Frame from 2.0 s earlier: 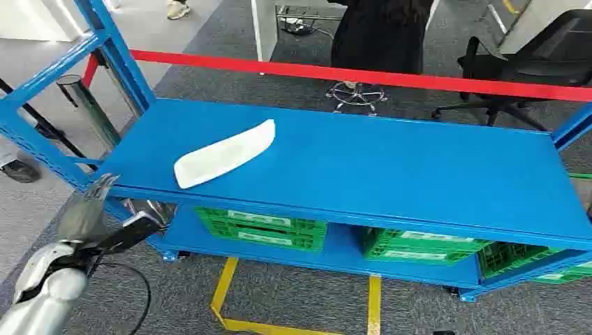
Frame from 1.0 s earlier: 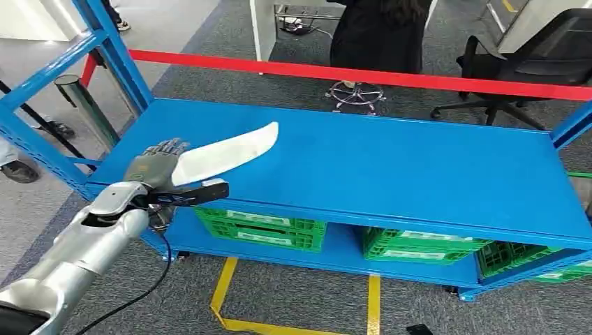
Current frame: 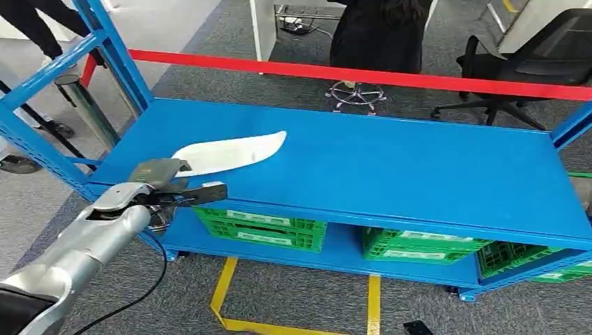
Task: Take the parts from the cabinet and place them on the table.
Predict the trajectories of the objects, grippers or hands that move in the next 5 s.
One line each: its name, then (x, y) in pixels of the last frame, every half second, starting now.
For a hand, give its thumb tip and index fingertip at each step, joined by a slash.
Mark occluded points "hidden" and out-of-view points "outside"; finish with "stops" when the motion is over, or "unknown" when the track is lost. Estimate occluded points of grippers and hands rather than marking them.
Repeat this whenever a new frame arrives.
white curved plastic part: (228, 154) (240, 157) (252, 161) (250, 173) (227, 197) (216, 201) (209, 199) (198, 195) (184, 188) (164, 181) (146, 178)
left robot hand: (186, 178)/(190, 166) (198, 191)/(196, 177) (209, 204)/(203, 188) (212, 226)/(202, 210) (200, 260)/(189, 247) (196, 268)/(182, 254) (193, 268)/(176, 254) (190, 266)/(169, 253) (186, 259)/(161, 249) (179, 252)/(150, 246) (168, 247)/(138, 243)

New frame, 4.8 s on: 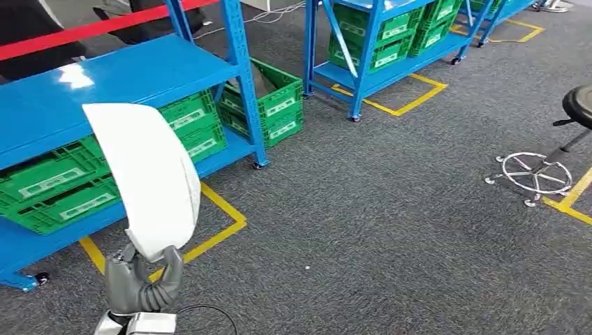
white curved plastic part: (148, 178) (142, 179) (142, 177) (145, 174) (153, 168) (160, 162) (173, 161) (183, 155) (197, 149) (201, 146) (196, 143)
left robot hand: (171, 247)/(141, 243) (164, 248)/(133, 243) (162, 247)/(131, 242) (162, 245)/(132, 240) (166, 241)/(136, 236) (169, 237)/(139, 231) (176, 234)/(149, 225) (182, 230)/(156, 217) (189, 225)/(165, 210) (191, 221)/(168, 207) (190, 218)/(166, 205)

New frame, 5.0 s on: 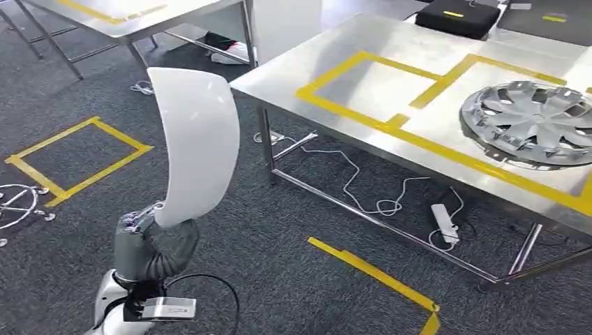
white curved plastic part: (196, 143) (195, 141) (197, 138) (216, 136) (236, 136) (254, 138) (238, 145) (211, 158) (204, 163) (196, 164) (179, 157)
left robot hand: (190, 218)/(166, 205) (191, 216)/(166, 202) (193, 213)/(167, 199) (200, 207)/(176, 192) (208, 202)/(187, 188) (221, 186)/(211, 173) (209, 178)/(208, 165) (177, 188)/(175, 169) (178, 217)/(148, 174) (142, 242)/(110, 192) (58, 264)/(38, 220)

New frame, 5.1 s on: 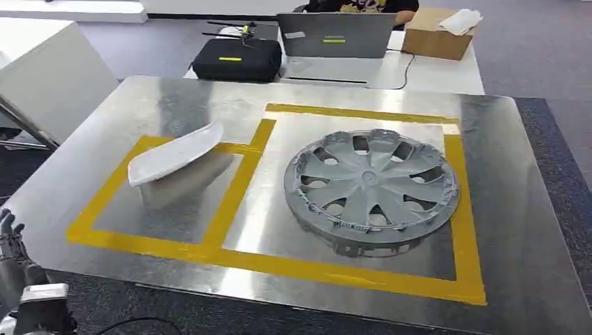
white curved plastic part: (176, 155) (191, 134) (201, 122) (249, 108) (307, 93) (370, 77) (439, 71) (514, 75) (568, 79) hidden hidden
left robot hand: (39, 268)/(22, 226) (39, 331)/(13, 304) outside outside outside outside outside outside outside outside outside

